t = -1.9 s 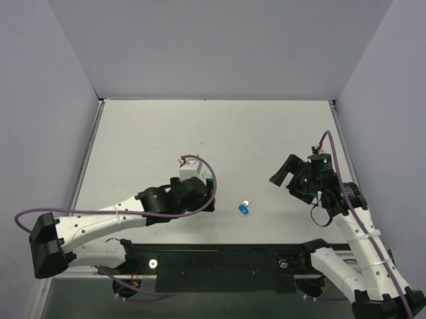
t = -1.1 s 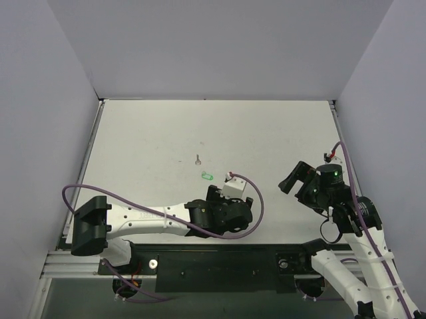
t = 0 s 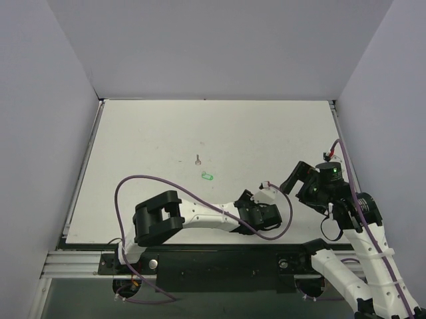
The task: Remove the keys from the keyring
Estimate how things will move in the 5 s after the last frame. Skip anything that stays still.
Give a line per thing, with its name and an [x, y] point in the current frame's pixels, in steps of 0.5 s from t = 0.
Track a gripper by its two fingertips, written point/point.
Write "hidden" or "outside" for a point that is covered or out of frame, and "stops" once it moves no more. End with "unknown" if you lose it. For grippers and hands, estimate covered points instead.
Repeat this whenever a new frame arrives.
blue key tag with ring: hidden hidden hidden hidden hidden [238, 209] [237, 209] [234, 205] [232, 200] [226, 181] [226, 173]
silver key: hidden hidden hidden hidden hidden hidden [245, 215] [244, 214] [241, 209] [233, 186] [233, 182]
robot's left gripper: [237, 206]/[249, 214] [239, 207]/[247, 213] [240, 205]/[245, 208] [239, 206]/[239, 206] [233, 207]/[233, 207] [230, 211]/[230, 211] [233, 214]/[233, 214] [230, 209]/[230, 209] [228, 205]/[228, 205] [222, 187]/[222, 187] [223, 179]/[223, 179]
robot's right gripper: [281, 187]/[305, 199] [280, 187]/[303, 199] [279, 187]/[302, 199] [278, 188]/[302, 199] [269, 185]/[291, 195] [253, 171]/[266, 179] [253, 144]/[255, 155] [245, 158]/[235, 162] [234, 161]/[218, 165] [241, 169]/[221, 173] [240, 171]/[221, 173]

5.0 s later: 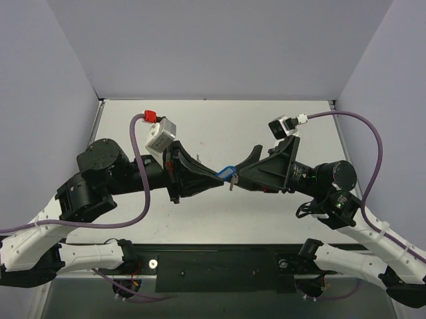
blue key tag with ring: [226, 173] [230, 169] [231, 167] [227, 170] [221, 173] [213, 177] [213, 181] [212, 177] [212, 172] [211, 170] [210, 168]
silver key: [233, 182] hidden hidden [239, 176] [235, 178] [230, 181] [225, 190] [222, 190] [220, 186] [216, 182] [213, 182]
robot's left gripper: [223, 178]/[223, 178] [226, 174]/[226, 174] [229, 172]/[229, 172] [222, 174]/[222, 174] [218, 179]/[218, 179] [211, 183]/[211, 183] [211, 186]/[211, 186] [210, 183]/[210, 183] [211, 177]/[211, 177] [209, 176]/[209, 176] [209, 174]/[209, 174]
robot's right gripper: [240, 171]/[221, 174] [235, 175]/[217, 178] [238, 178]/[220, 180] [240, 180]/[223, 181] [237, 180]/[224, 181] [235, 179]/[225, 180] [229, 178]/[224, 179] [227, 177]/[222, 177] [226, 177]/[221, 178] [218, 176]/[216, 177] [216, 178]/[214, 179]

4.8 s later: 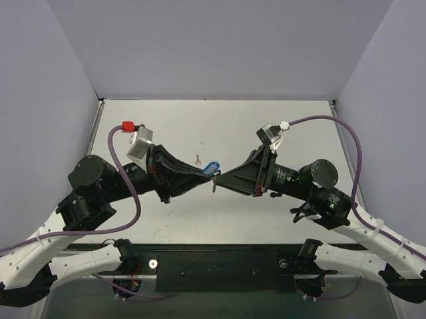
blue key tag with ring: [211, 169] [209, 166] [204, 165] [197, 168] [216, 193] [230, 216] [232, 226] [233, 226] [235, 224] [241, 246] hidden
silver key: [214, 183] [212, 180] [210, 179] [208, 181] [220, 201] [232, 223] [237, 232] [238, 231] [239, 229] [234, 248] hidden
robot's left gripper: [209, 175]/[209, 175] [207, 172]/[207, 172] [204, 171]/[204, 171] [196, 169]/[198, 175] [182, 176]/[188, 194] [191, 202]/[190, 222] [212, 213]/[208, 229] [222, 214]/[218, 227] [231, 219]/[228, 232] [229, 211]/[229, 224] [215, 200]/[222, 214]
robot's right gripper: [217, 177]/[215, 178] [214, 177]/[212, 178] [212, 176]/[211, 176] [210, 179]/[209, 179] [219, 198]/[220, 198] [235, 224]/[236, 223] [238, 235]/[238, 234] [239, 231]/[239, 229] [240, 230]/[240, 228] [239, 229]/[240, 228] [241, 205]/[248, 203]

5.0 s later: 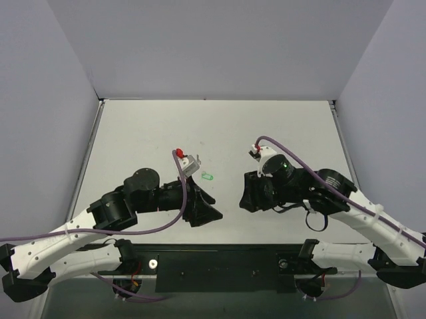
blue key tag with ring: hidden [262, 195] [262, 195] [252, 195] [249, 197] [248, 197] [247, 199] [246, 199] [246, 199] [245, 198] [245, 193]
silver key: hidden [256, 203] [256, 203] [254, 205] [253, 208] [253, 209] [253, 209] [253, 209] [251, 209] [249, 210] [247, 205]
robot's left gripper: [214, 201]/[222, 215] [213, 213]/[224, 221] [213, 213]/[223, 221] [213, 214]/[224, 221] [218, 213]/[230, 218] [238, 210]/[241, 210] [245, 205]/[245, 205] [245, 203]/[245, 203] [242, 201]/[242, 201] [242, 201]/[242, 201] [234, 201]/[236, 201]
robot's right gripper: [241, 204]/[250, 201] [260, 188]/[280, 196] [258, 190]/[269, 197] [255, 191]/[257, 193] [255, 198]/[257, 199] [248, 190]/[257, 197] [243, 189]/[250, 196] [242, 190]/[249, 197] [242, 193]/[249, 199] [244, 197]/[246, 199] [247, 205]/[248, 206]

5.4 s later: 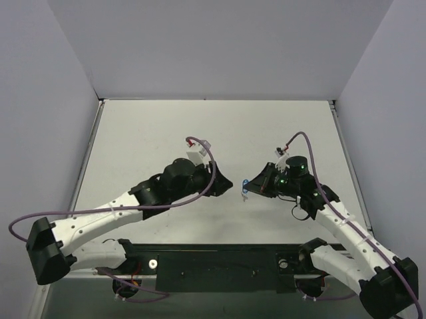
blue key tag with ring: [246, 186] [239, 177] [233, 175] [236, 172] [242, 169] [242, 170] [243, 170] [243, 170] [244, 169] [244, 190] [243, 199]
silver key: [244, 197] [238, 188] [231, 192] [235, 189] [240, 185] [241, 184] [242, 183] [243, 184] [243, 189] [240, 202] [238, 209]
robot's left gripper: [222, 182]/[232, 184] [217, 181]/[224, 189] [219, 181]/[223, 193] [225, 180]/[228, 192] [231, 175]/[236, 189] [236, 175]/[241, 189] [238, 176]/[242, 188] [241, 180]/[243, 185] [243, 184]/[243, 184] [242, 197]/[242, 197] [238, 203]/[238, 203]
robot's right gripper: [245, 186]/[246, 187] [235, 175]/[236, 175] [232, 175]/[232, 175] [235, 171]/[235, 171] [241, 170]/[242, 170] [242, 170]/[243, 171] [242, 170]/[243, 171] [242, 170]/[243, 171] [242, 170]/[243, 170] [237, 177]/[253, 181] [243, 194]/[253, 193]

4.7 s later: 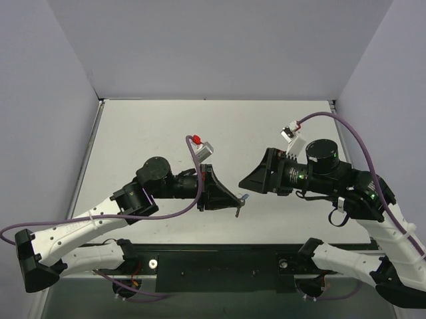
blue key tag with ring: [244, 198] [242, 199] [239, 198] [236, 193] [234, 191] [230, 190] [229, 190] [229, 190] [231, 183] [226, 173] [225, 169]
silver key: [239, 208] [238, 210] [237, 210] [238, 208] [238, 207] [235, 205] [234, 204] [235, 203] [235, 196] [233, 185] [234, 179]
robot's left gripper: [240, 202]/[240, 202] [238, 204]/[238, 204] [238, 201]/[238, 201] [239, 200]/[239, 200] [238, 199]/[238, 199] [234, 198]/[233, 200] [233, 200]/[233, 201] [234, 200]/[234, 200] [234, 190]/[234, 190] [232, 179]/[232, 179] [232, 175]/[232, 175]
robot's right gripper: [240, 184]/[255, 185] [245, 199]/[251, 198] [239, 199]/[244, 199] [236, 195]/[238, 195] [236, 192]/[237, 192] [235, 191]/[236, 191] [234, 191]/[235, 191] [233, 191]/[235, 191] [231, 184]/[235, 185] [229, 172]/[230, 173] [229, 167]/[230, 169]

